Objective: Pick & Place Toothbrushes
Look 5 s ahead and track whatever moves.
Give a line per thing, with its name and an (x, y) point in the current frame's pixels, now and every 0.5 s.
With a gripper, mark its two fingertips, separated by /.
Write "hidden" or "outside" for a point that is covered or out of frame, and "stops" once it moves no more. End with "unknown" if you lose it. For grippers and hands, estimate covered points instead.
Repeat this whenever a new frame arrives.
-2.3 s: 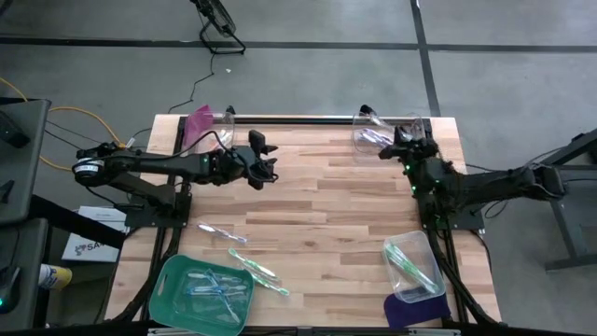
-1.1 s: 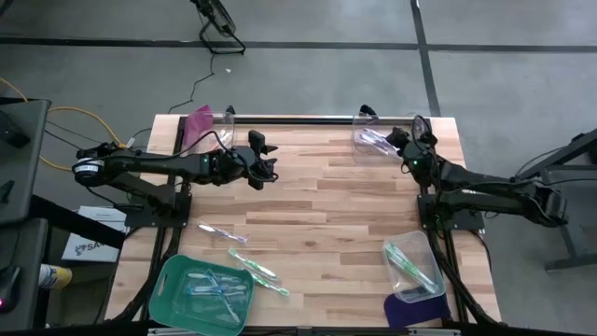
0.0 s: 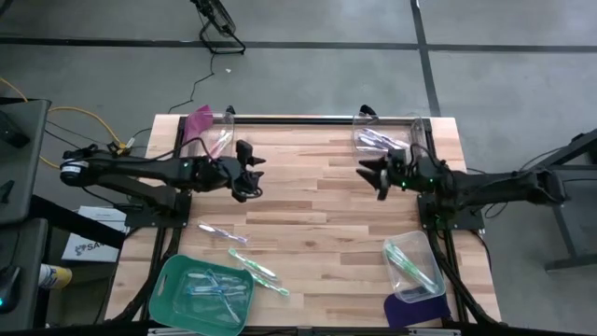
purple toothbrush: (223, 233) (223, 233) (223, 233) (223, 233) (223, 233) (223, 233) (223, 234) (229, 232) (254, 221) (292, 203) (311, 191)
robot's left gripper: (265, 160)/(264, 171) (266, 184)/(261, 195) (244, 195)/(240, 206) (223, 213)/(219, 223) (214, 223)/(209, 234) (212, 224)/(207, 234) (211, 226)/(209, 230) (219, 226)/(219, 227) (243, 211)/(243, 212) (289, 194)/(289, 194) (309, 180)/(309, 181)
robot's right gripper: (356, 169)/(359, 162) (357, 194)/(358, 184) (353, 204)/(354, 193) (350, 217)/(350, 206) (348, 218)/(348, 207) (348, 220)/(348, 208) (348, 219)/(348, 208) (348, 219)/(348, 208) (348, 219)/(348, 208) (341, 222)/(341, 210) (331, 202)/(334, 190)

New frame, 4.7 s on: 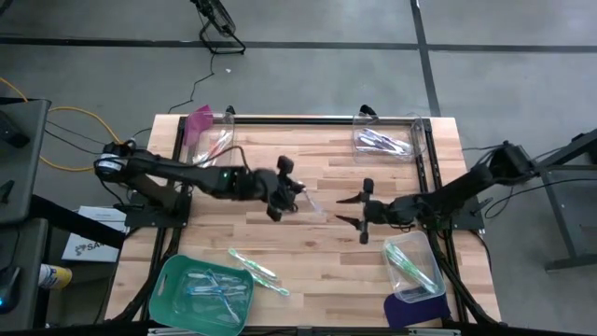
purple toothbrush: (307, 194) (313, 189) (322, 183) (332, 177) (344, 167) (361, 153) (377, 138) stops
robot's left gripper: (304, 188)/(303, 188) (311, 180)/(311, 181) (313, 183)/(313, 184) (312, 179)/(310, 184) (292, 151)/(288, 162) (301, 153)/(297, 165) (302, 159)/(298, 172) (285, 160)/(280, 174) (266, 159)/(264, 173) stops
robot's right gripper: (335, 216)/(336, 204) (322, 196)/(325, 183) (309, 194)/(311, 184) (313, 185)/(313, 184) (341, 156)/(341, 155) (366, 130)/(367, 130) (379, 127)/(379, 127) (386, 131)/(386, 130) (386, 133)/(388, 129) (381, 137)/(388, 128) (366, 166)/(370, 157)

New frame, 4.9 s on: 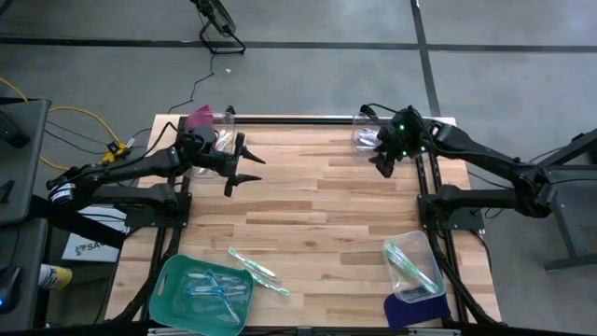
robot's left gripper: (266, 163)/(262, 177) (269, 164)/(266, 178) (280, 202)/(273, 214) (277, 233)/(267, 244) (276, 245)/(270, 257) (283, 253)/(280, 266) (285, 256)/(282, 269) (287, 264)/(283, 278) (278, 269)/(274, 283) (271, 264)/(267, 278) (269, 257)/(265, 270)
robot's right gripper: (369, 159)/(373, 151) (348, 189)/(349, 178) (350, 211)/(349, 198) (350, 216)/(349, 203) (350, 216)/(349, 203) (351, 218)/(350, 205) (354, 227)/(352, 214) (364, 246)/(360, 233) (373, 256)/(368, 244) stops

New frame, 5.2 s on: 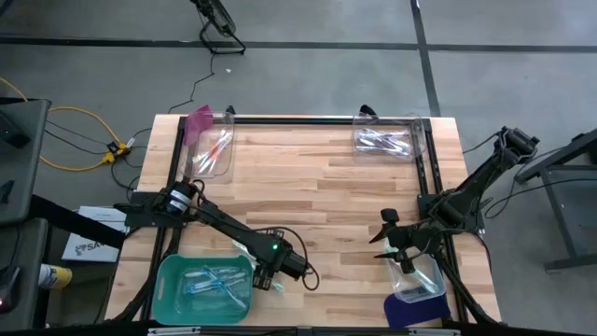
green toothbrush: (255, 258) (259, 254) (264, 251) (273, 247) (284, 244) (309, 233) (322, 213) (319, 206) (324, 208) (333, 212) (334, 211)
robot's left gripper: (269, 256)/(265, 267) (268, 261)/(267, 261) (281, 249)/(281, 250) (289, 249)/(289, 250) (301, 244)/(301, 246) (322, 239)/(322, 240) (332, 220)/(332, 221) (326, 208)/(326, 209) (331, 211)/(330, 212) (337, 216)/(337, 217) (338, 215)/(338, 217)
robot's right gripper: (374, 257)/(370, 244) (374, 257)/(370, 244) (374, 257)/(370, 244) (374, 257)/(370, 244) (373, 256)/(369, 243) (368, 245)/(366, 232) (363, 233)/(364, 220) (360, 233)/(362, 221) (353, 225)/(357, 213) (342, 222)/(344, 209) (338, 220)/(339, 207)

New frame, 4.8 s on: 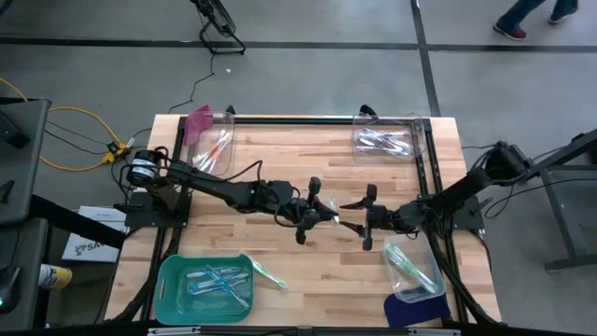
green toothbrush: (334, 211) (334, 211) (335, 212) (336, 212) (330, 210) (354, 199) (390, 219) (406, 243) (409, 260) stops
robot's left gripper: (338, 215)/(338, 217) (339, 215)/(338, 216) (339, 216)/(338, 218) (340, 217)/(339, 218) (339, 211)/(336, 219) (317, 193)/(312, 204) (310, 197)/(306, 204) stops
robot's right gripper: (338, 222)/(340, 208) (337, 221)/(338, 207) (333, 214)/(335, 200) (332, 212)/(332, 208) (333, 209)/(333, 208) (354, 206)/(355, 206) (393, 231)/(393, 230) (415, 254)/(416, 253) (420, 269)/(421, 267) (414, 273)/(421, 266) (416, 275)/(421, 270)

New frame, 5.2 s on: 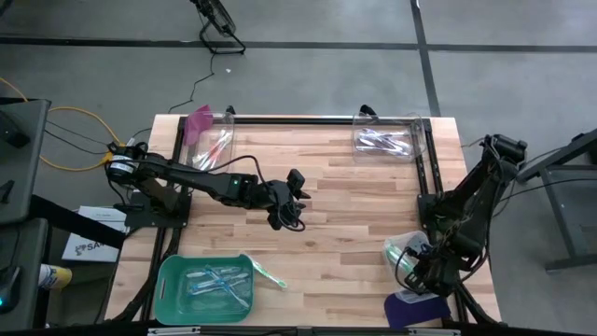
robot's left gripper: (310, 197)/(306, 205) (310, 197)/(306, 205) (310, 197)/(306, 205) (310, 197)/(306, 205) (309, 197)/(306, 206) (288, 228)/(281, 236) (306, 249)/(295, 264) (292, 266)/(283, 281) (288, 273)/(280, 289) (286, 275)/(279, 290) (284, 278)/(284, 279)
robot's right gripper: (419, 278)/(421, 276) (430, 284)/(430, 284) (426, 289)/(426, 289) (419, 280)/(419, 280) (388, 249)/(388, 249) stops

